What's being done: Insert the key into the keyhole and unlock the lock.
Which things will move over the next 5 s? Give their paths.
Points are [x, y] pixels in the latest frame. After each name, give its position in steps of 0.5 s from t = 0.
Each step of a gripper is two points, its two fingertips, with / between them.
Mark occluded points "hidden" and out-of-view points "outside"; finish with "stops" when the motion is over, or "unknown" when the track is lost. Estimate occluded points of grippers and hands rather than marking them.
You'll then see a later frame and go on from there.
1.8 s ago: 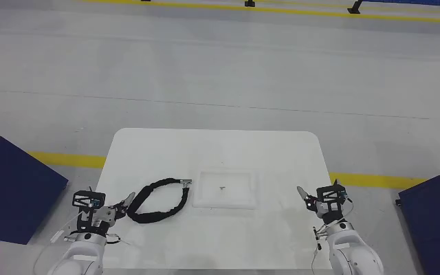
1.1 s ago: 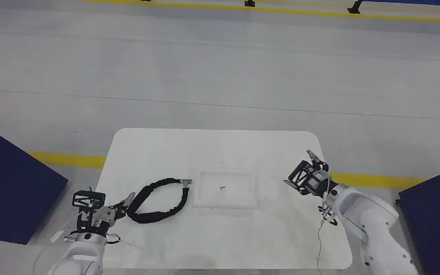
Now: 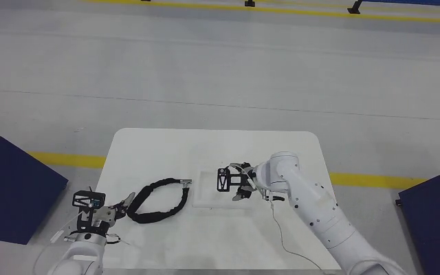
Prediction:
small metal key: [222, 188] [222, 188] [222, 188] [222, 187] hidden hidden [244, 177] [265, 193] [273, 199] stops
robot's left gripper: [92, 187]/[137, 193] [92, 187]/[137, 193] [92, 187]/[137, 193] [92, 187]/[137, 193] [92, 187]/[137, 193] [92, 187]/[137, 193] [92, 187]/[137, 193] [92, 187]/[137, 193] [92, 186]/[137, 192] [144, 150]/[172, 180] [164, 161]/[176, 189]
robot's right gripper: [234, 202]/[235, 164] [232, 207]/[230, 169] [223, 201]/[225, 169] [221, 192]/[221, 179] [221, 187]/[221, 187] [225, 182]/[225, 181] [245, 176]/[245, 176] [274, 196]/[274, 195] stops

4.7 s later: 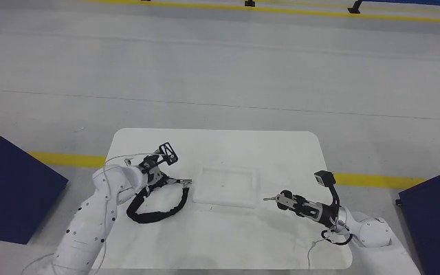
black sleeved chain lock: [159, 200] [159, 200] [159, 200] [158, 200] [157, 197] [156, 188] [159, 181] [171, 196] [172, 195] [187, 219] [194, 229]
robot's left gripper: [158, 151]/[177, 182] [166, 166]/[176, 188] [166, 172]/[172, 185] [167, 178]/[170, 185] [167, 176]/[168, 176] [169, 161]/[169, 162] [161, 158]/[162, 158] [174, 175]/[175, 176] [175, 176]/[176, 177] [184, 201]/[185, 203] [192, 213]/[194, 214]

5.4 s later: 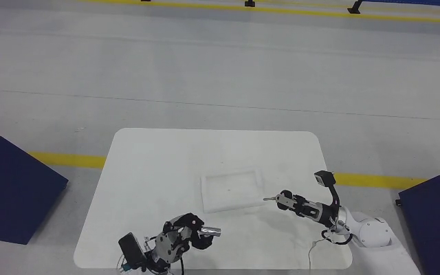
small metal key: [273, 199] [267, 203] [261, 208] [255, 213] [251, 214] [246, 215] [242, 216] [239, 212] [240, 216] [241, 220] [238, 221]
black sleeved chain lock: [195, 231] [199, 231] [202, 231] [206, 231] [207, 233] stops
robot's left gripper: [192, 214]/[193, 216] [198, 215]/[199, 216] [200, 213]/[200, 214] [200, 212]/[201, 213] [202, 214]/[203, 215] stops
robot's right gripper: [277, 197]/[277, 197] [277, 197]/[277, 197] [272, 201]/[272, 201] [259, 212]/[259, 212] [254, 214]/[253, 214] [252, 214]/[252, 214] [247, 213]/[247, 213] [245, 209]/[244, 209] [245, 213]/[245, 213] [246, 218]/[246, 218] [243, 218]/[243, 218]

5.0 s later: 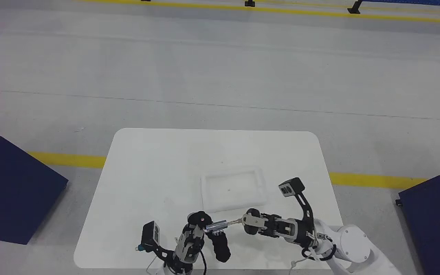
small metal key: [238, 221] [237, 222] [236, 224] [234, 224] [231, 222] [228, 223] [225, 224] [223, 222] [223, 222] [226, 223] [229, 226]
black sleeved chain lock: [208, 235] [208, 235] [206, 235] [204, 233] [201, 230] [198, 227] [197, 226] [195, 224] [196, 225] [197, 226] [198, 227]
robot's left gripper: [205, 213]/[205, 214] [205, 213]/[205, 214] [205, 213]/[205, 214] [204, 210]/[205, 211] [199, 207]/[199, 208] [196, 204]/[197, 205] [195, 205]/[196, 206] [190, 203]/[190, 204] [192, 203]/[193, 204] [192, 203]/[193, 204] [197, 205]/[197, 206]
robot's right gripper: [243, 218]/[243, 218] [242, 219]/[242, 219] [240, 220]/[240, 220] [237, 222]/[237, 222] [233, 222]/[233, 222] [232, 224]/[231, 224] [228, 225]/[227, 225] [225, 224]/[225, 224] [222, 226]/[222, 226] [226, 227]/[226, 227] [234, 236]/[234, 237]

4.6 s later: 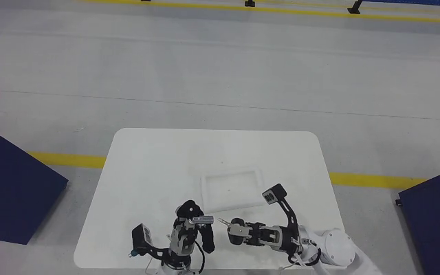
small metal key: [227, 223] [229, 226] [232, 229] [231, 230] [228, 229] [232, 232] [233, 233] [230, 231] [229, 229] stops
robot's right gripper: [228, 228]/[227, 228] [234, 236]/[234, 236] [235, 235]/[235, 235] [230, 235]/[230, 235] [229, 235]/[229, 235] [235, 238]/[235, 238] [237, 240]/[237, 240] [232, 236]/[232, 236] [230, 235]/[230, 235] stops

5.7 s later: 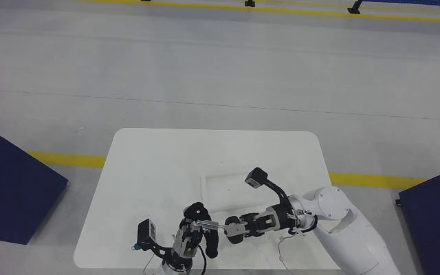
robot's right gripper: [224, 232]/[224, 232] [221, 232]/[221, 232] [222, 229]/[219, 229] [232, 231]/[228, 230] [226, 232]/[226, 232] [226, 225]/[226, 225] [228, 226]/[228, 227] [229, 226]/[229, 226] [228, 227]/[228, 228] [225, 229]/[225, 230] [228, 224]/[228, 225]

